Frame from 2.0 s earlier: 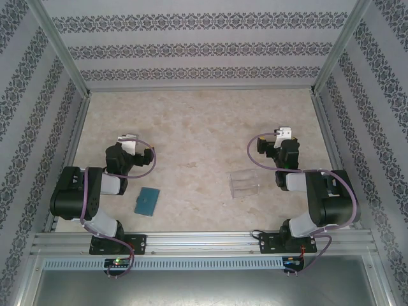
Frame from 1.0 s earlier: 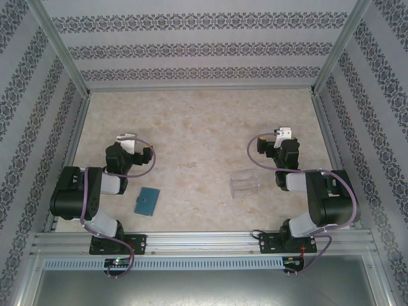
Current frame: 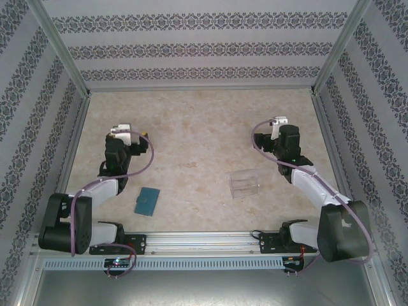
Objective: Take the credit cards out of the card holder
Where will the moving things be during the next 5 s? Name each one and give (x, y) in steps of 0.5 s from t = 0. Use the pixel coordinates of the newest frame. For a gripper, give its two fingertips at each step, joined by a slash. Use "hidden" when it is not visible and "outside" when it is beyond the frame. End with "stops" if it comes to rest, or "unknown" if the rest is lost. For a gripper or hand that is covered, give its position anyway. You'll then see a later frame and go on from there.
clear acrylic card stand: (244, 184) (244, 184) (244, 184) (243, 183) (242, 183) (241, 181) (225, 164) (209, 148) (201, 141) stops
robot's left gripper: (119, 133)/(142, 133) (129, 135)/(148, 130) (132, 138)/(152, 133) (135, 144)/(155, 141) (135, 145)/(155, 142) (135, 145)/(156, 142) (136, 149)/(156, 145) (139, 159)/(159, 154) (143, 159)/(162, 155) (143, 159)/(162, 155) (141, 162)/(162, 158)
robot's right gripper: (258, 134)/(279, 133) (256, 164)/(268, 167) (255, 177)/(264, 178) (252, 173)/(259, 173) (251, 171)/(258, 171) (251, 173)/(253, 173) (241, 158)/(242, 158) (215, 132)/(216, 132) (214, 134)/(214, 134) stops

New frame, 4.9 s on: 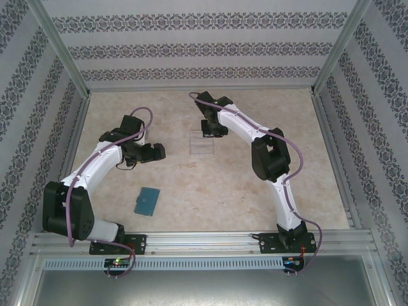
teal card holder: (147, 201) (147, 201) (147, 201) (149, 202) (154, 203) (176, 192) (186, 187) (190, 183) (193, 181) stops
robot's left gripper: (142, 160)/(162, 156) (138, 177)/(160, 173) (135, 198)/(157, 193) (141, 199)/(161, 195) (146, 199)/(164, 197) (167, 188)/(184, 187) (186, 177)/(202, 175) (184, 171)/(201, 169) (166, 178)/(177, 178) (170, 187)/(180, 187) (174, 188)/(184, 188)
robot's right gripper: (213, 135)/(215, 135) (210, 129)/(215, 129) (212, 130)/(217, 131) (215, 133)/(219, 133) (216, 133)/(220, 134) (223, 137)/(228, 138) (233, 151)/(237, 151) (223, 157)/(227, 158) (204, 175)/(210, 176) stops

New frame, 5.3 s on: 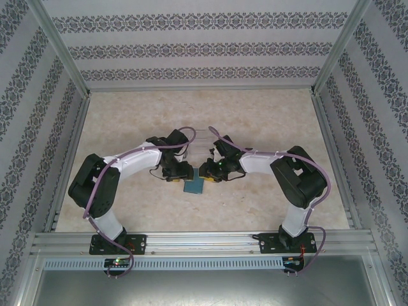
robot's left gripper: (180, 180)/(190, 180) (188, 179)/(197, 178) (187, 179)/(196, 179) (187, 180)/(193, 180) (190, 179)/(192, 179) (189, 178)/(189, 178) (181, 175)/(181, 175) (183, 179)/(191, 180) (182, 183)/(193, 183) (179, 180)/(190, 181) (183, 177)/(187, 177)

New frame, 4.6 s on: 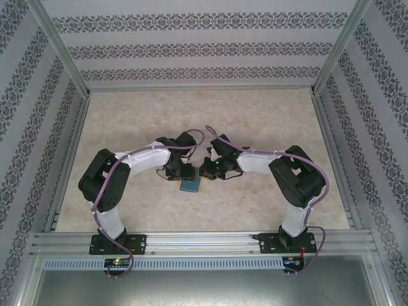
teal card holder: (191, 179) (189, 178) (191, 179) (193, 181) (197, 183) (201, 185) stops
robot's left gripper: (179, 180)/(190, 180) (184, 177)/(187, 177) (175, 171)/(181, 172) (173, 174)/(178, 174) (179, 179)/(179, 179) (183, 185)/(183, 185) stops
robot's right gripper: (200, 176)/(200, 176) (199, 174)/(199, 174) (201, 177)/(201, 177) (201, 177)/(201, 178) (203, 178)/(209, 179) (195, 173)/(212, 173) stops

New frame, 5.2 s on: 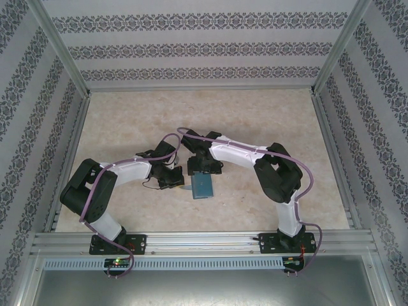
robot's left gripper: (183, 185)/(183, 185) (183, 185)/(183, 185) (182, 184)/(182, 184) (180, 184)/(180, 184) (180, 184)/(180, 184) (178, 186)/(178, 186) (176, 186)/(176, 186) (172, 184)/(177, 183) (178, 172)/(182, 171) (192, 180)/(193, 180) (189, 183)/(190, 183)
robot's right gripper: (195, 173)/(213, 172) (200, 171)/(212, 171) (209, 174)/(211, 173) (210, 174)/(211, 174) (208, 175)/(209, 175) (208, 175)/(209, 176) (209, 179)/(213, 179) (209, 180)/(216, 180) (211, 180)/(212, 181) (208, 177)/(208, 178) (208, 184)/(219, 185)

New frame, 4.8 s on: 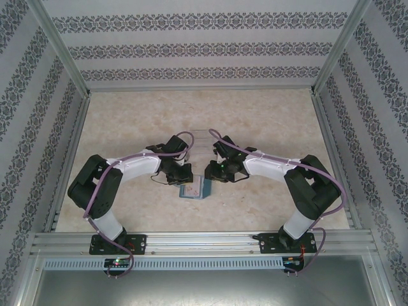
robot's right gripper: (207, 177)/(213, 179) (211, 188)/(224, 187) (215, 183)/(230, 180) (206, 173)/(212, 174) (201, 187)/(205, 188) (200, 187)/(204, 188) (203, 187)/(205, 188) (202, 184)/(206, 185) stops

